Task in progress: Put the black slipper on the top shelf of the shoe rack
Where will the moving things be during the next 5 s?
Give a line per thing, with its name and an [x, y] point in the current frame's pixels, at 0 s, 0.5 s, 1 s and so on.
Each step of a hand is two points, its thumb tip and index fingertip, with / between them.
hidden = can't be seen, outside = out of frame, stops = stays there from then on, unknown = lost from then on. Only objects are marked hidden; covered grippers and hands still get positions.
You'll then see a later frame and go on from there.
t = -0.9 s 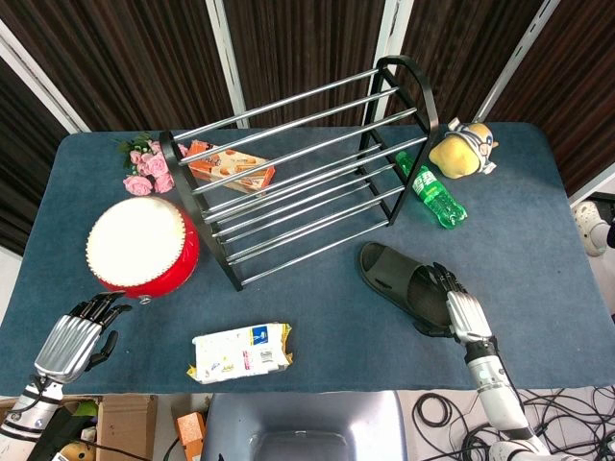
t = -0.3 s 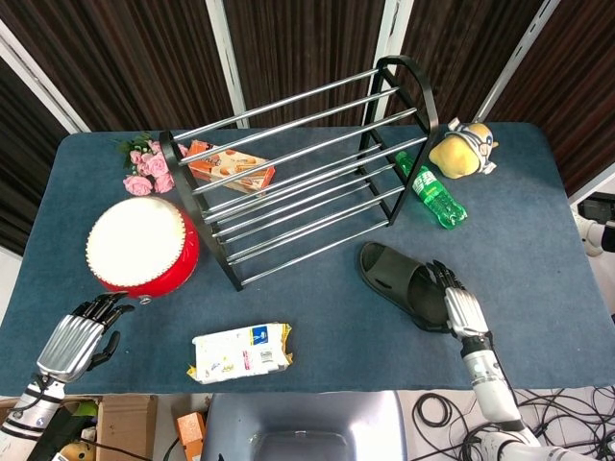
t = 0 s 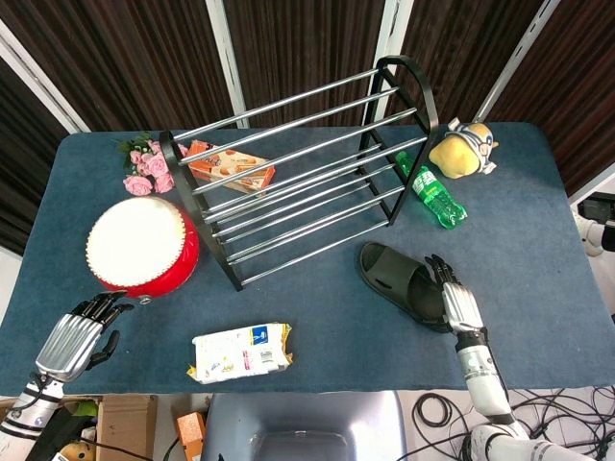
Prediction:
black slipper: [408, 286] [408, 284] [412, 282] [382, 294] [342, 308] [330, 277] [323, 236] [326, 192] [328, 176] stops
right robot hand: [421, 317]/[426, 257] [419, 315]/[426, 257] [425, 312]/[427, 270] [399, 325]/[394, 279] [365, 338]/[356, 287] [352, 311]/[347, 258] [344, 274]/[343, 220] [343, 230]/[346, 179] [342, 213]/[348, 163] [342, 215]/[354, 160] [334, 204]/[352, 160]

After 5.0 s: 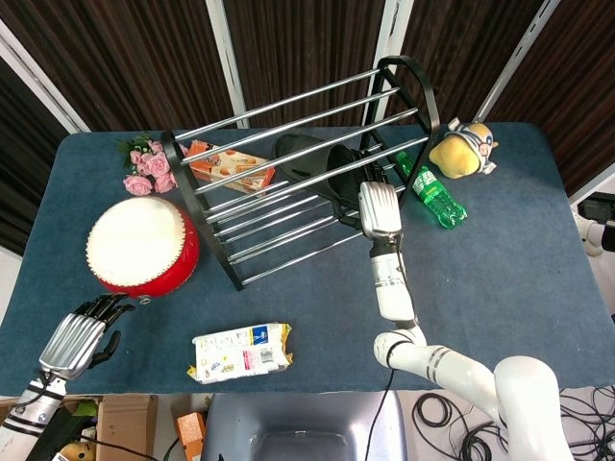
right robot hand: [334, 204]/[352, 160] [326, 221]/[347, 173] [332, 248]/[334, 185] [359, 254]/[354, 208] [393, 234]/[396, 193] [408, 219]/[417, 177] [398, 224]/[406, 182] [386, 235]/[388, 193] [380, 241]/[378, 197] [380, 247]/[375, 203] [406, 271]/[401, 223]

